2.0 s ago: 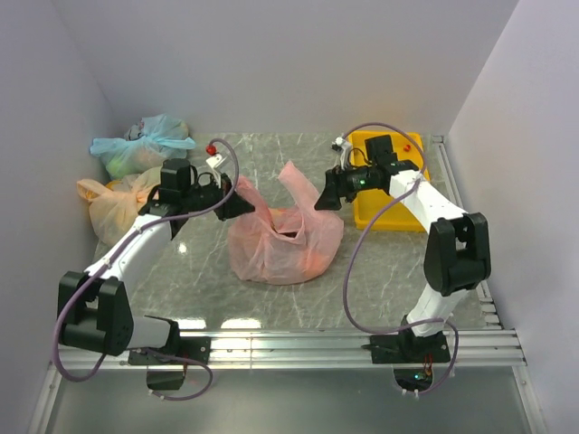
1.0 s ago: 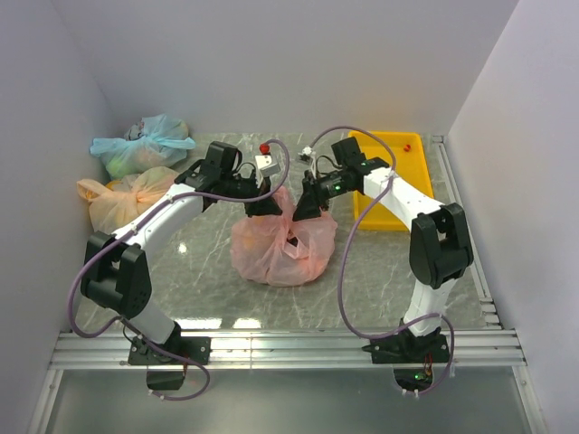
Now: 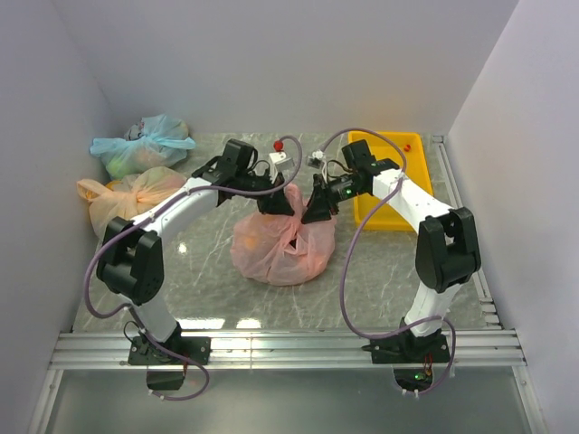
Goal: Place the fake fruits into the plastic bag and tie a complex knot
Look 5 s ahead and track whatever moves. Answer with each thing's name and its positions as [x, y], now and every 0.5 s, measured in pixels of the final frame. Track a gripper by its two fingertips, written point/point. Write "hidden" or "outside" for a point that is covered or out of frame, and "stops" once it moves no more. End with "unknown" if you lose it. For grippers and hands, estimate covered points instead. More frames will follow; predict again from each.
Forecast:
pink plastic bag of fake fruit: [283, 242] [284, 241] [284, 241] [284, 241] [284, 241] [285, 242] [286, 242] [287, 241] [291, 237] stops
robot's left gripper: [294, 213]/[294, 213] [296, 208]/[296, 208] [296, 205]/[296, 205] [270, 186]/[275, 192] [247, 182]/[256, 199] [262, 193]/[264, 199] [268, 197]/[268, 197] [300, 240]/[300, 240] [295, 228]/[295, 228] [298, 226]/[298, 226] [299, 221]/[299, 221]
robot's right gripper: [301, 221]/[302, 217] [294, 223]/[294, 211] [290, 219]/[290, 215] [293, 222]/[293, 222] [292, 222]/[292, 222] [292, 224]/[292, 224] [286, 214]/[286, 214] [288, 211]/[288, 211] [291, 215]/[298, 214] [324, 193]/[326, 192] [308, 227]/[314, 226]

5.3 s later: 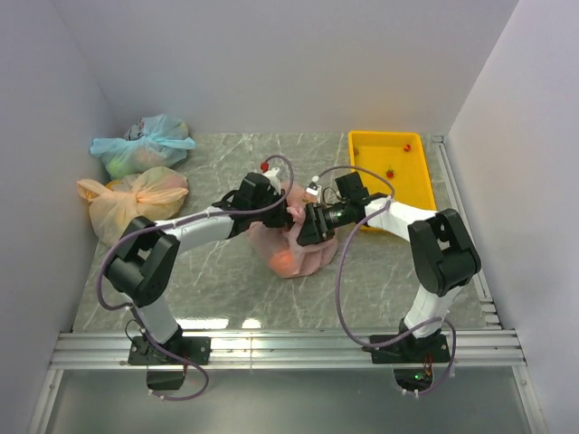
pink plastic bag of fake fruit: [292, 234] [293, 234] [292, 234] [286, 233] [283, 234] [283, 234] [281, 238] [277, 240] stops
robot's left gripper: [296, 221]/[296, 221] [288, 231]/[288, 231] [304, 226]/[304, 226] [298, 220]/[298, 220] [294, 224]/[294, 224] [294, 225]/[294, 225] [297, 226]/[297, 226] [301, 223]/[301, 223] [303, 229]/[303, 229] [305, 232]/[305, 232] [309, 229]/[309, 229]
robot's right gripper: [295, 245]/[300, 245] [310, 219]/[317, 216] [297, 231]/[308, 227] [271, 223]/[279, 225] [300, 220]/[311, 215] [302, 217]/[305, 217] [283, 233]/[291, 230] [272, 226]/[279, 226] [290, 231]/[297, 229] [303, 225]/[309, 223] [279, 230]/[288, 228]

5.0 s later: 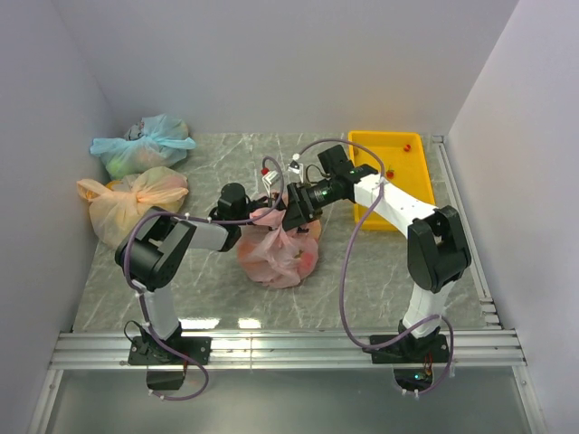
robot's left gripper: [309, 229]/[309, 229] [310, 229]/[310, 229] [310, 229]/[310, 229] [310, 231]/[310, 231] [310, 233]/[310, 233] [310, 232]/[310, 232] [310, 232]/[310, 232] [310, 233]/[310, 233] [309, 232]/[310, 232] [265, 213]/[269, 216] [259, 219]/[263, 243]
robot's right gripper: [279, 230]/[288, 228] [296, 227]/[306, 222] [313, 219]/[317, 218] [302, 229]/[306, 226] [306, 229]/[306, 229] [306, 233]/[310, 229] [309, 229]/[312, 227] [303, 228]/[304, 228] [305, 227]/[306, 227] stops

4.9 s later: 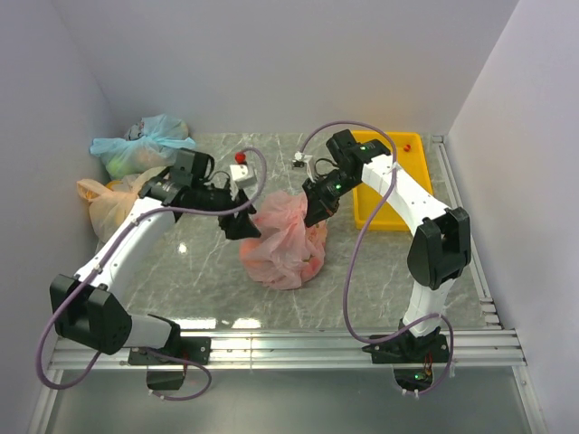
pink plastic bag of fake fruit: [283, 242] [284, 242] [282, 236] [282, 237] [282, 237] [282, 237] [282, 234] [278, 222] [271, 217] [266, 204] [264, 202]
robot's left gripper: [256, 213]/[261, 234] [268, 216]/[269, 220] [242, 223]/[242, 223] [229, 236]/[229, 236] [216, 203]/[231, 222] [230, 207]/[238, 236] [246, 226]/[246, 226] [230, 210]/[230, 210] [221, 222]/[221, 222] [208, 186]/[208, 186] [205, 211]/[205, 211]
robot's right gripper: [307, 225]/[307, 225] [307, 225]/[307, 225] [324, 219]/[324, 219] [346, 231]/[346, 231] [344, 222]/[352, 209] [336, 240]/[339, 218] [333, 229]/[333, 229] [326, 211]/[326, 211] [325, 220]/[325, 220] [320, 187]/[320, 187] [320, 208]/[320, 208]

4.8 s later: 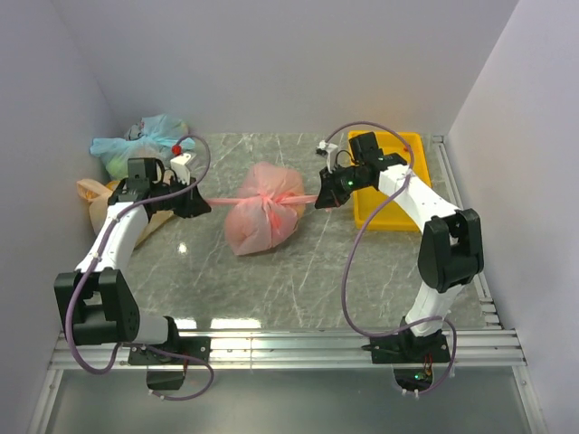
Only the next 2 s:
pink plastic bag of fake fruit: [265, 208] [261, 189] [259, 179] stops
robot's left gripper: [206, 208]/[206, 208] [205, 198]/[205, 198] [201, 174]/[209, 175] [161, 152]/[189, 154] [173, 192]/[202, 198]
robot's right gripper: [320, 206]/[320, 206] [316, 190]/[316, 190] [314, 181]/[323, 176] [336, 171]/[358, 163] [348, 211]/[372, 204]

